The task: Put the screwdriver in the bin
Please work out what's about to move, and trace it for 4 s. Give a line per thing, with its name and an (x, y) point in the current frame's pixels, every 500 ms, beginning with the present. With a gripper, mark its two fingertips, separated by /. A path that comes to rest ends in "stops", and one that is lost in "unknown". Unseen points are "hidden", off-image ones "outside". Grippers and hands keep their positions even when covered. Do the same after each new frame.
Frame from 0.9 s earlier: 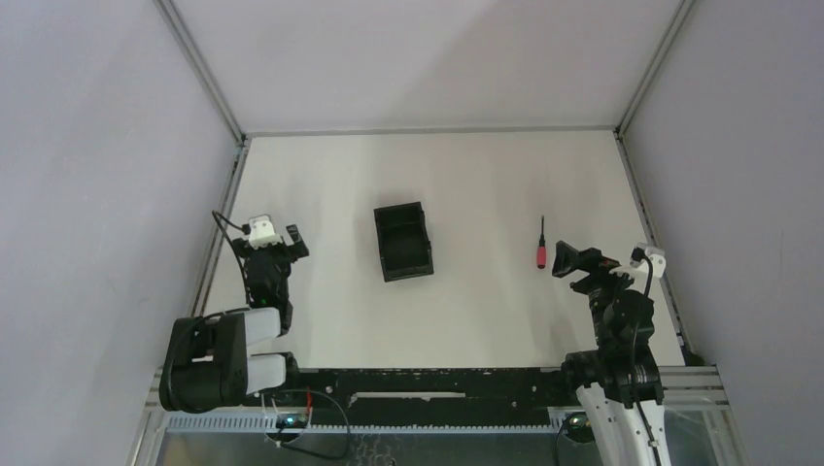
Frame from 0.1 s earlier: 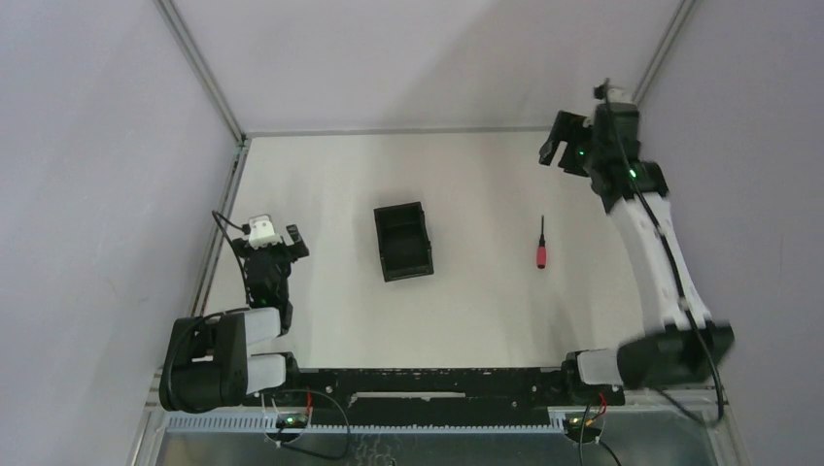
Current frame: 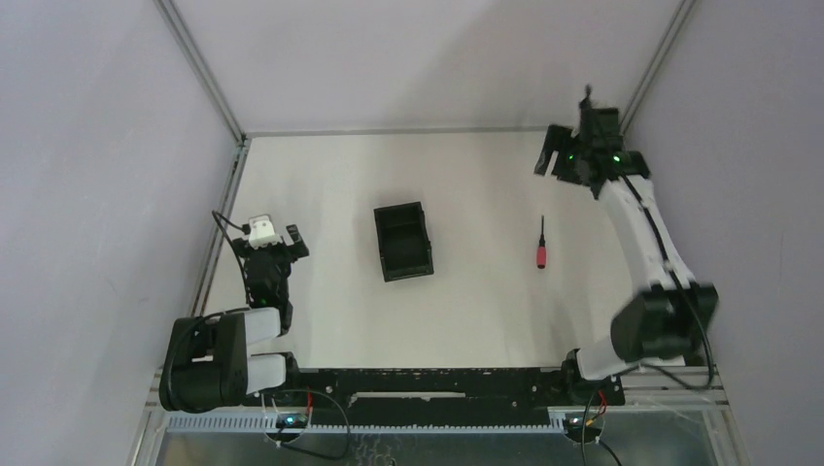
red-handled screwdriver: (541, 245) (542, 242) (551, 208) (523, 200) (398, 227) (403, 240) (407, 248) stops
right gripper: (538, 173)/(558, 176) (540, 213)/(553, 216) (547, 211)/(556, 212) (519, 200)/(528, 200) (394, 227)/(404, 223) (397, 235)/(406, 230) (406, 240)/(420, 235) (454, 250)/(472, 250) (503, 262)/(524, 266)

